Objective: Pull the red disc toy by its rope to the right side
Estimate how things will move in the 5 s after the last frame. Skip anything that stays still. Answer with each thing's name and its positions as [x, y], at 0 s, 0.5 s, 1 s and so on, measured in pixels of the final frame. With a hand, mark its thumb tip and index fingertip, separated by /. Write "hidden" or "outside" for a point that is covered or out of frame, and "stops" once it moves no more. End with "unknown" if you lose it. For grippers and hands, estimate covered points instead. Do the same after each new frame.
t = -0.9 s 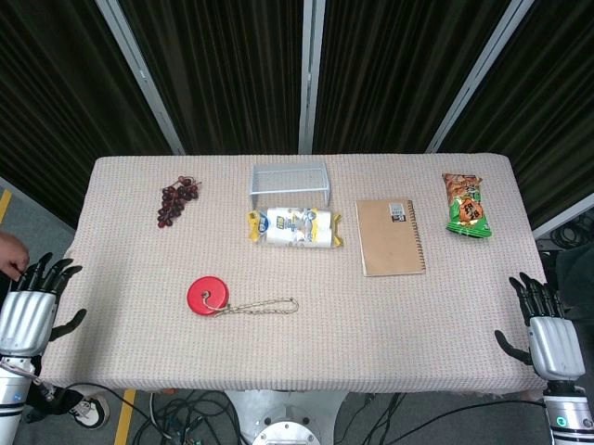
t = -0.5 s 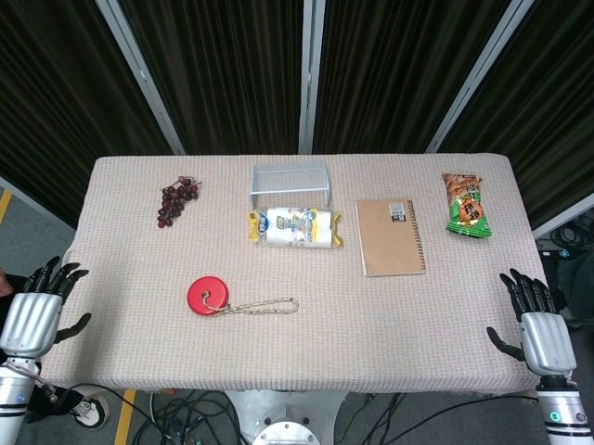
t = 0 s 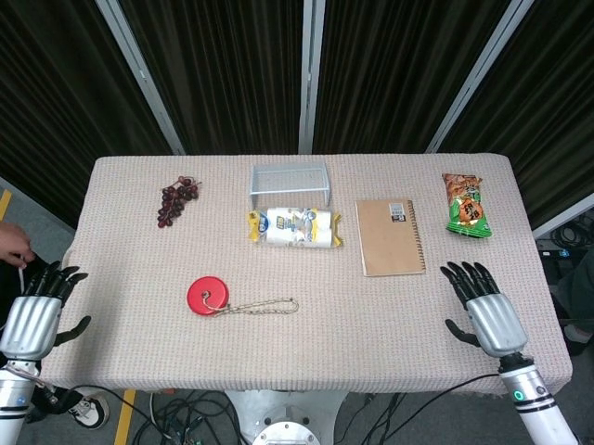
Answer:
left robot hand: [89, 318]/[86, 275] [82, 317]/[77, 273] [75, 319]/[70, 275] [71, 320]/[66, 277] [70, 321]/[64, 278] [70, 323]/[64, 280] stops
right robot hand: [446, 321]/[442, 268] [351, 321]/[320, 282] [316, 325]/[286, 296] [303, 329]/[273, 304] [303, 328]/[275, 304] [306, 325]/[279, 302] [304, 325]/[278, 302] [303, 322]/[278, 301] [303, 315]/[279, 299] [307, 311]/[284, 294] [326, 308]/[320, 307]
human hand: [22, 266]/[29, 260] [14, 272]/[17, 276] [5, 285]/[9, 283] [15, 269]/[20, 263] [13, 259]/[32, 264] outside [1, 273]/[7, 269] [18, 261]/[26, 254] [4, 293]/[15, 285] [11, 281]/[19, 275] [17, 276]/[24, 269]

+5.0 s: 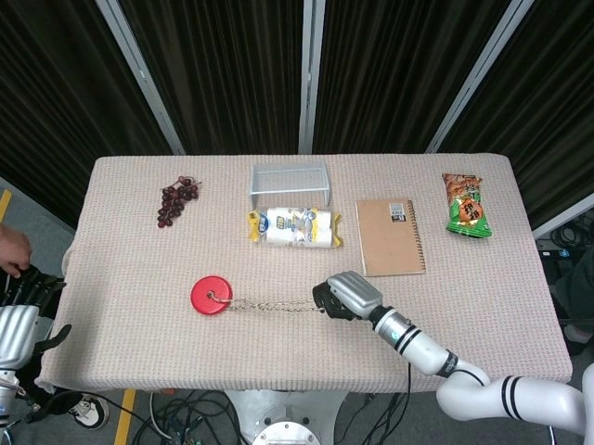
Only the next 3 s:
red disc toy with rope: [212, 295] [266, 298] [355, 303] [436, 306] [455, 305] [467, 304] [467, 304]
left robot hand: [70, 326]/[65, 284] [74, 326]/[71, 285] [79, 325]/[77, 284] stops
right robot hand: [326, 308]/[320, 307] [396, 297]/[388, 293] [503, 304]/[496, 299] outside outside [484, 300]/[482, 268] [470, 310]/[479, 245]
human hand: [17, 276]/[24, 269] [3, 301]/[10, 296] [21, 268]/[27, 261] [19, 256]/[25, 248] [9, 284]/[16, 276] [12, 280]/[19, 273] [27, 250]/[32, 244]

